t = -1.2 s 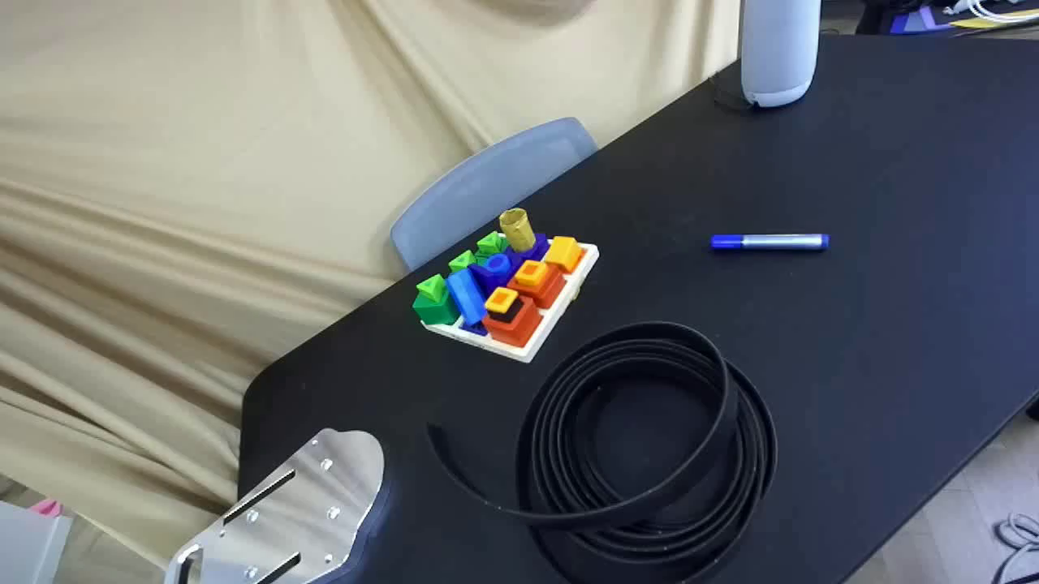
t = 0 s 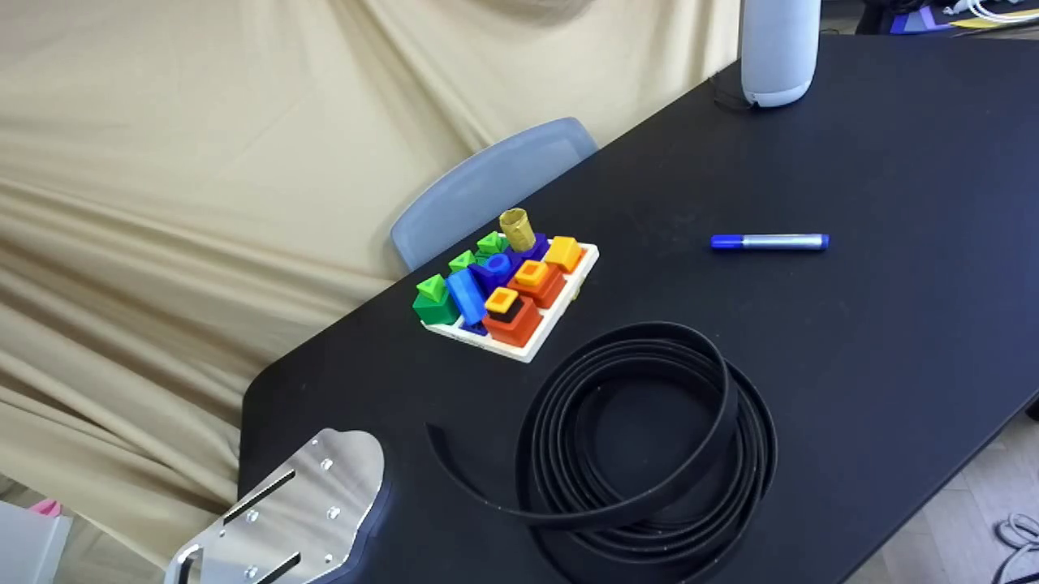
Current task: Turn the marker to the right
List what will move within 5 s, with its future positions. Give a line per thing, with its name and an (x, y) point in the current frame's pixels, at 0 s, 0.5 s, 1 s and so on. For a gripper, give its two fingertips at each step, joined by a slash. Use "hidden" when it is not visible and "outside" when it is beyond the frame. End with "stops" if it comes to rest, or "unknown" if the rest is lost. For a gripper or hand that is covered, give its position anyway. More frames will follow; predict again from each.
black robot gripper: outside outside outside outside outside (799, 168)/(803, 122) (795, 223)/(801, 174) (784, 233)/(795, 190) (782, 253)/(794, 213) (782, 262)/(795, 223) (787, 262)/(799, 232)

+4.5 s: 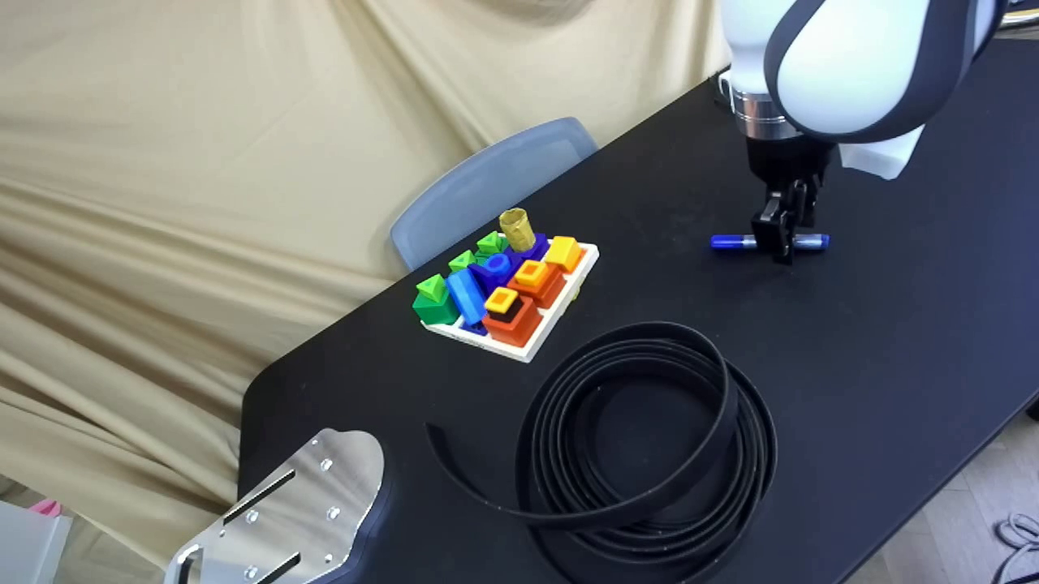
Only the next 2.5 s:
blue and silver marker: (769, 242) (778, 244) (786, 246) stops
black robot gripper: (782, 263)/(795, 224) (788, 262)/(800, 233) (793, 260)/(804, 241) (793, 260)/(806, 249) (776, 261)/(807, 253) (765, 260)/(821, 251)

